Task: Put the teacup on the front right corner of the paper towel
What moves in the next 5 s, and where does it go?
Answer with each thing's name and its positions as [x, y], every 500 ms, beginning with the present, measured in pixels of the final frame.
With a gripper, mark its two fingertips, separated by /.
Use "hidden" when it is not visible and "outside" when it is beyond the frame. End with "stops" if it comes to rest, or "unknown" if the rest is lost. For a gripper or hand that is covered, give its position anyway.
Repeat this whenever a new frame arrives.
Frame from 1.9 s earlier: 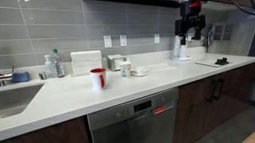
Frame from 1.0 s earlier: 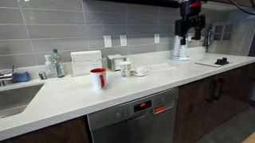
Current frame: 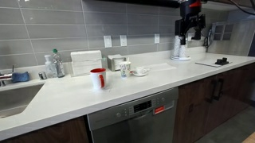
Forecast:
gripper: [197, 40]/[184, 45] [197, 40]/[184, 45] [183, 42]/[174, 45] [166, 53]/[162, 56] [159, 59]/[156, 61] [158, 60]/[155, 61] [155, 62]/[154, 63] [153, 65]/[153, 67] [150, 67]/[150, 70] [147, 69]/[147, 71] [146, 71]/[145, 72]

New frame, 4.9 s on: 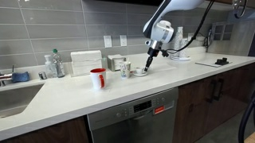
small white teacup: [140, 70] [140, 70] [140, 61] [154, 55] [161, 54] [163, 56] [165, 59] [165, 61] stops
gripper: [146, 70]/[146, 71] [145, 71]/[145, 71] [146, 63]/[145, 63] [159, 55]/[158, 56] [168, 57]/[167, 57] [167, 56]/[166, 57] [169, 61]/[168, 62] [169, 63]/[168, 63] [169, 64]/[168, 64] [171, 63]/[166, 64] [175, 59]/[166, 60]

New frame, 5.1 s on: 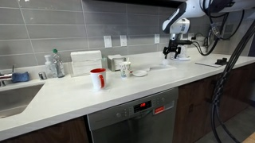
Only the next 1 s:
gripper: [175, 58]/[166, 59] [175, 55]/[165, 57] [176, 51]/[166, 54]

